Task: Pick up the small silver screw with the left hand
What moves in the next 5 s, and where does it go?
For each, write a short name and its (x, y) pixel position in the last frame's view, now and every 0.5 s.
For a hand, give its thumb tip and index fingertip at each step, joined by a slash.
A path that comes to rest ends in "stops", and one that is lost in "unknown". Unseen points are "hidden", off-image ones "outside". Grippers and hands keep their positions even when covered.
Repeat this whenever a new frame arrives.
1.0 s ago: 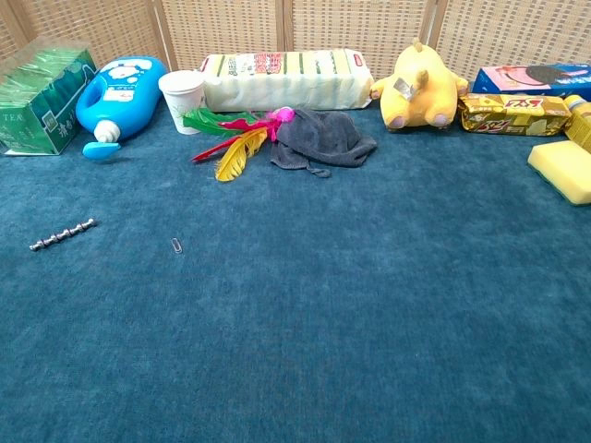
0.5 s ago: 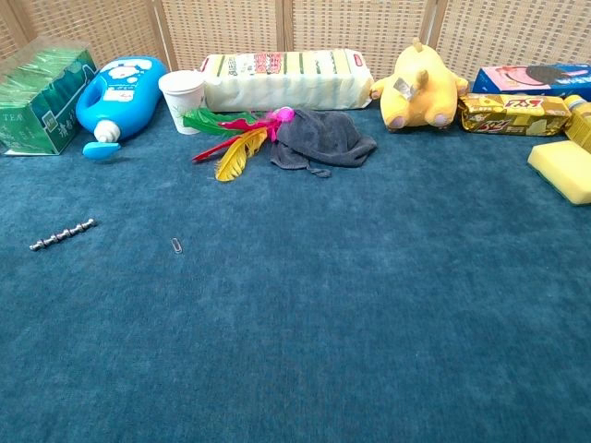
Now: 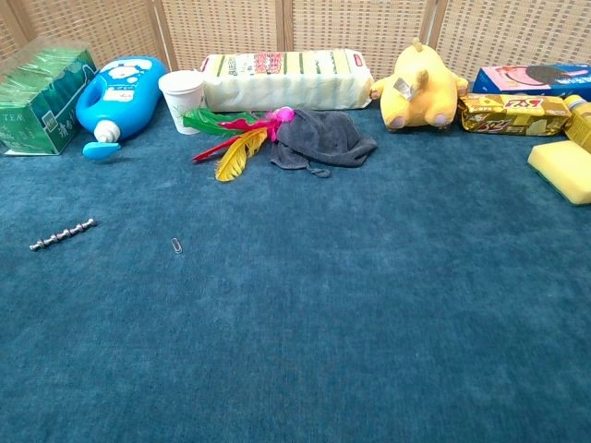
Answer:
small silver screw: (63, 234) (63, 234) (63, 234) (63, 234) (66, 232) (67, 223) (65, 229) stops
left robot hand: outside outside (22, 241)/(36, 143) (39, 252)/(53, 159) (42, 247)/(57, 152) (42, 225)/(54, 146) (37, 240)/(50, 196) (46, 236)/(53, 213) (48, 238)/(54, 222) (48, 235)/(51, 223) (49, 236)/(48, 223)

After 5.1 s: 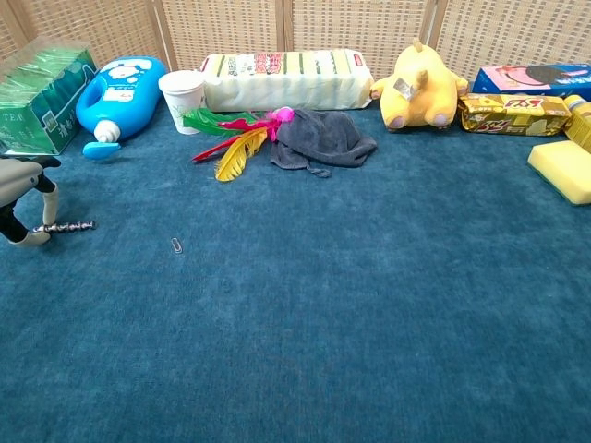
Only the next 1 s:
small silver screw: (65, 227) (62, 229) (55, 203)
left robot hand: (49, 236)/(48, 223) (47, 236)/(46, 224) (37, 204)/(37, 194)

